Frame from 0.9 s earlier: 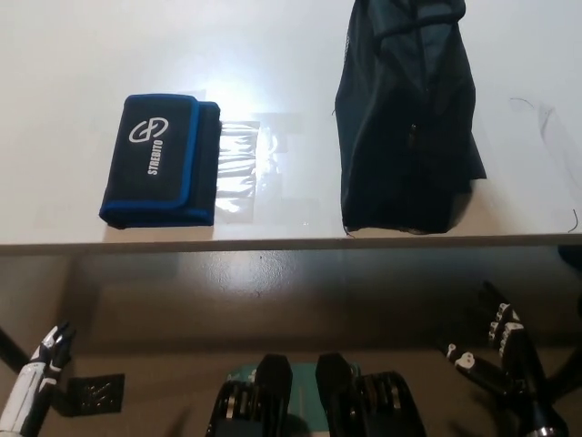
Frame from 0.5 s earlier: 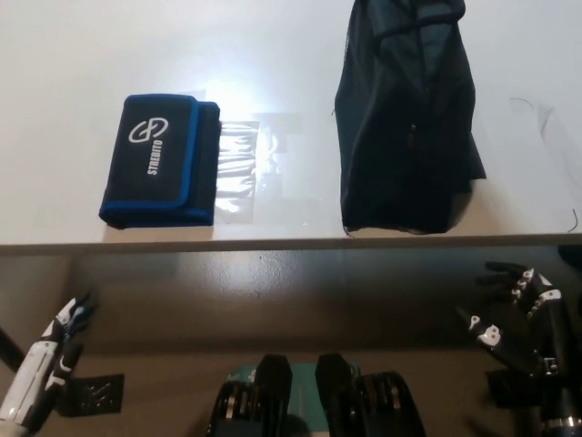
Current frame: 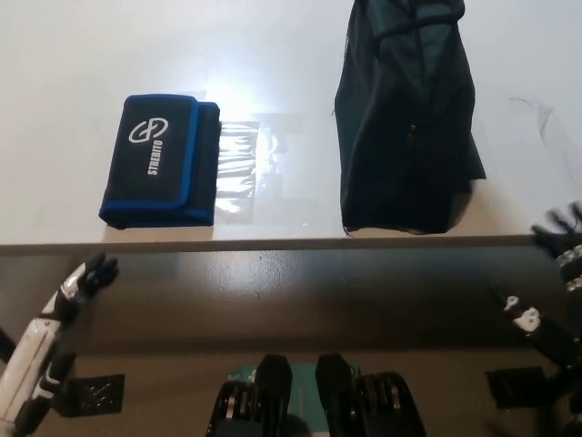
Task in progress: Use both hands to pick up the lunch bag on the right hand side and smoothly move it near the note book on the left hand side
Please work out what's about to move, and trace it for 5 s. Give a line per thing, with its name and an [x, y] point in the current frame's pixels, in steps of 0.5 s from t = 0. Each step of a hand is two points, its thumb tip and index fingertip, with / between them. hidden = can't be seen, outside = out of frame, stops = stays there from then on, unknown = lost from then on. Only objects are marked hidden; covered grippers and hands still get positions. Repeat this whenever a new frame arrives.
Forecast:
dark lunch bag: [408, 113] [408, 113] [408, 113] [408, 113] [408, 113] [410, 111] [404, 109] [370, 107] [320, 106] [270, 109] [256, 109]
left robot hand: [71, 355]/[103, 255] [97, 266]/[142, 161] [211, 123]/[241, 62] [276, 71]/[294, 40] [305, 84]/[315, 78] [333, 83]/[342, 84] [351, 79]/[361, 81] [324, 71]/[335, 74] [263, 76]/[277, 70] [199, 78]/[222, 65] [180, 78]/[206, 63]
right robot hand: [493, 289]/[534, 229] [512, 250]/[571, 187] [508, 186]/[558, 134] [506, 144]/[544, 103] [518, 113]/[534, 92] [499, 102]/[507, 77] [472, 86]/[476, 63] [432, 75]/[436, 58] [376, 73]/[384, 57] [319, 70]/[327, 57] [303, 70]/[311, 56]

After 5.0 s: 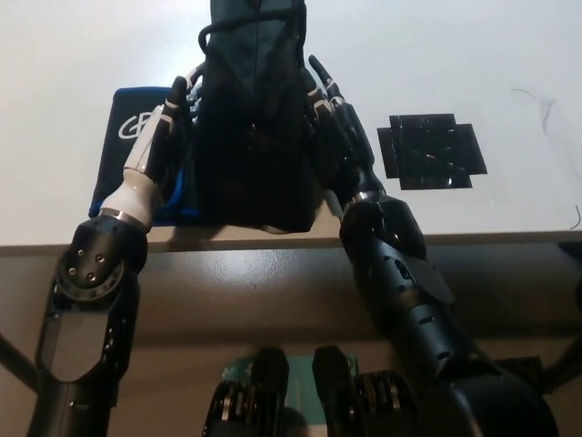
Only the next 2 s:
left robot hand: [180, 78]/[206, 63] [166, 97]/[185, 82] [108, 161]/[127, 130] [67, 272]/[94, 243] [60, 314]/[87, 289]
right robot hand: [303, 70]/[311, 56] [328, 100]/[356, 66] [427, 161]/[454, 89] [444, 261]/[489, 197] [444, 299]/[495, 241]

